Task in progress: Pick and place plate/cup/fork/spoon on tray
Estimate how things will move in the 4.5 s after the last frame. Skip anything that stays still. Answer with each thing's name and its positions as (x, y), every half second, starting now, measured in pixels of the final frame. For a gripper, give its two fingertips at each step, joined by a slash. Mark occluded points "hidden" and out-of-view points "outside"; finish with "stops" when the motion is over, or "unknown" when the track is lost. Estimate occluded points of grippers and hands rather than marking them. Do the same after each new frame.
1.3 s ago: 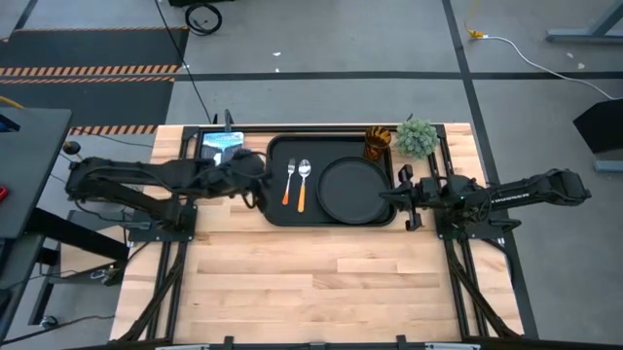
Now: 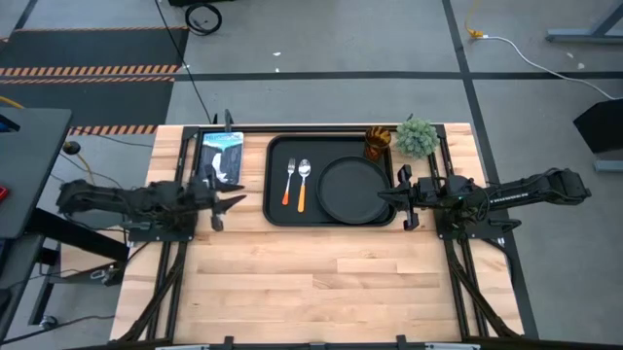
robot's left gripper: (246, 188)/(247, 195) (237, 194)/(238, 201) (238, 203)/(237, 211) (239, 209)/(238, 217) (241, 216)/(239, 224) stops
robot's right gripper: (378, 194)/(378, 193) (378, 194)/(378, 193) (372, 202)/(372, 201) stops

